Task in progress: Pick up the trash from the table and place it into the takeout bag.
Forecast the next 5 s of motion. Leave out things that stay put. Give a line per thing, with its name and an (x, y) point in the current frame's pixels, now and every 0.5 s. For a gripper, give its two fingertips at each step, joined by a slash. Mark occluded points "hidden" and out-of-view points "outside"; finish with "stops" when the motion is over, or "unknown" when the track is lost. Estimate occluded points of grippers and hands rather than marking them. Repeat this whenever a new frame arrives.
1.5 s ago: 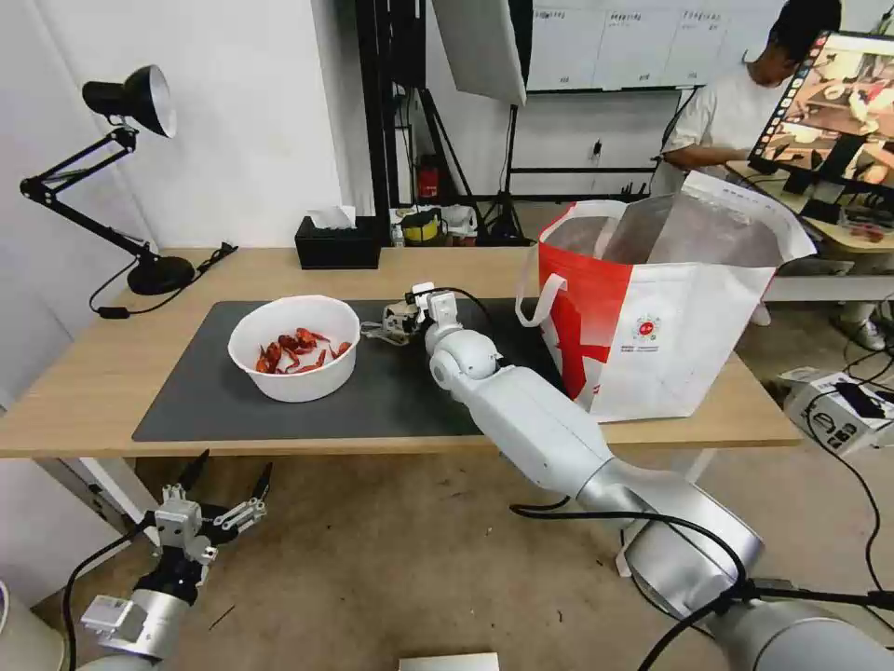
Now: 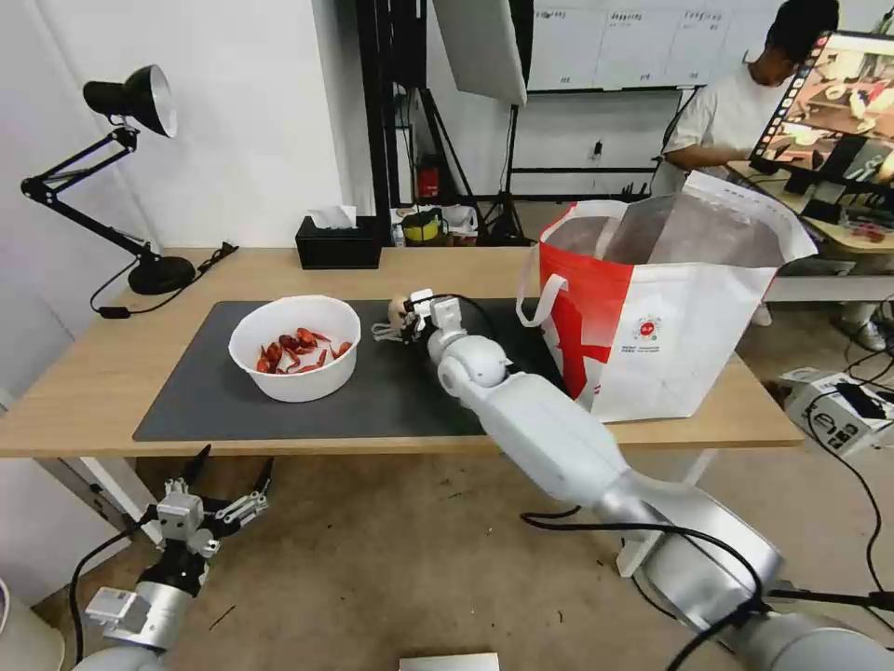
crumpled beige wad of trash: (402, 312) (468, 256) hidden hidden hidden hidden hidden hidden hidden hidden hidden
robot's left gripper: (207, 449)/(272, 460) (211, 447)/(277, 459) (220, 447)/(285, 458) (230, 443)/(294, 455) (233, 442)/(297, 454) (230, 442)/(294, 453) (226, 440)/(291, 451) (221, 440)/(287, 450) (223, 443)/(289, 453) stops
robot's right gripper: (411, 308)/(405, 310) (458, 254)/(454, 255) (593, 178)/(588, 178) (646, 190)/(641, 190) (657, 207)/(623, 207) (673, 215)/(605, 216) (671, 205)/(601, 208) (641, 270)/(570, 284) (622, 404)/(554, 416) (615, 439)/(549, 448) (611, 443)/(546, 452)

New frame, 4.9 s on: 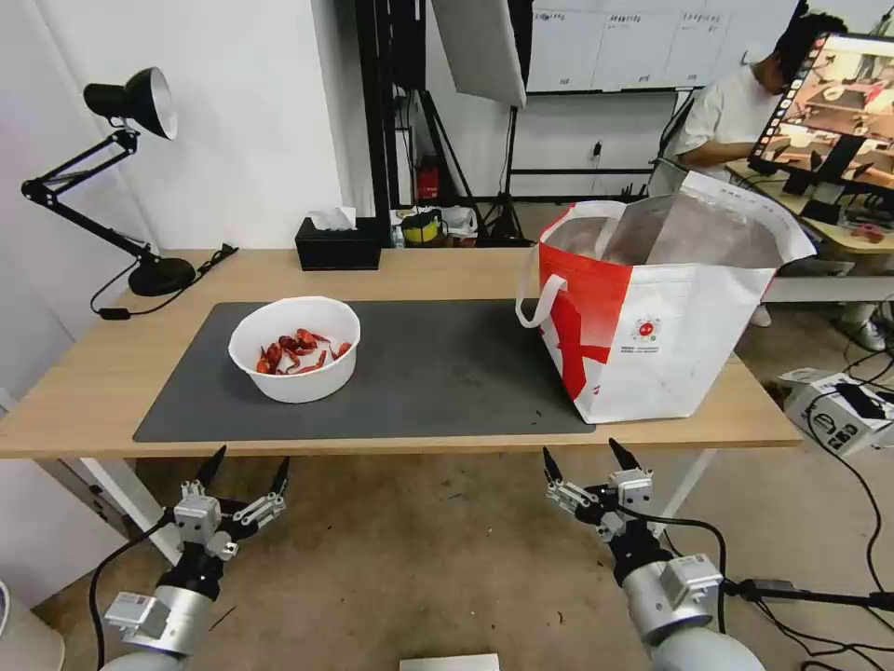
white bowl with red crayfish shells: (295, 348) (295, 348) (295, 348) (295, 349) (295, 351) (296, 353) (295, 353) (294, 352) (302, 332) (355, 239) (473, 169)
robot's left gripper: (222, 450)/(288, 460) (166, 373)/(236, 377) (191, 343)/(249, 337) (195, 361)/(251, 353) (194, 369)/(247, 353) (211, 363)/(261, 347) (233, 362)/(258, 355) (250, 359)/(250, 359) (255, 325)/(255, 325) (295, 224)/(295, 224) (422, 141)/(423, 141)

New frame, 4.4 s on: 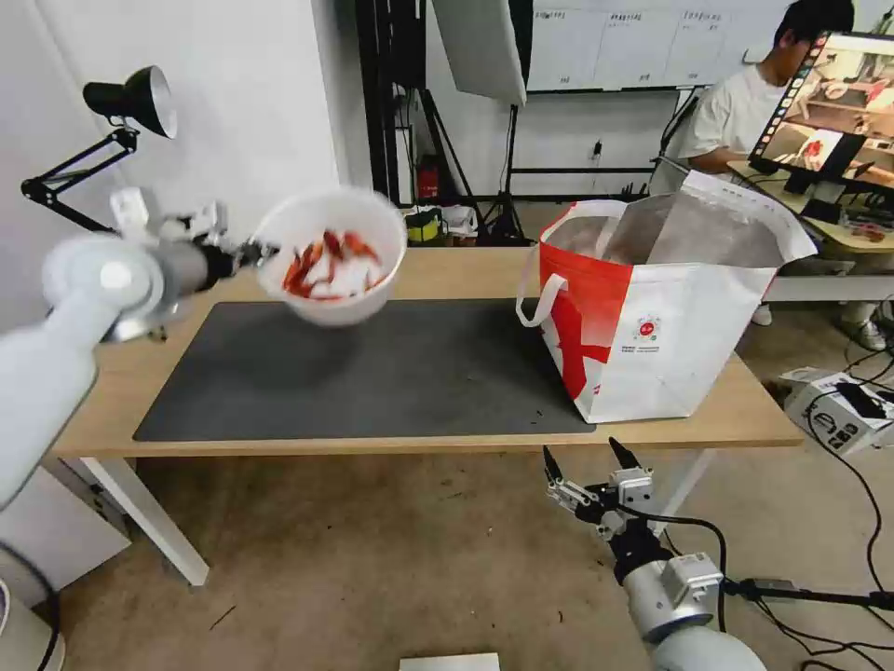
white bowl with red crayfish shells: (331, 256) (448, 172) (570, 158) (618, 163) (632, 186) (622, 214) (611, 237) (600, 261) stops
robot's left gripper: (273, 254)/(274, 254) (398, 153)/(398, 153) (497, 141)/(498, 141) (554, 147)/(555, 147) (557, 166)/(558, 166) (573, 192)/(573, 192) (567, 230)/(573, 230) (564, 217)/(605, 221) (483, 177)/(545, 182) (308, 252)/(362, 258) (238, 312)/(298, 315)

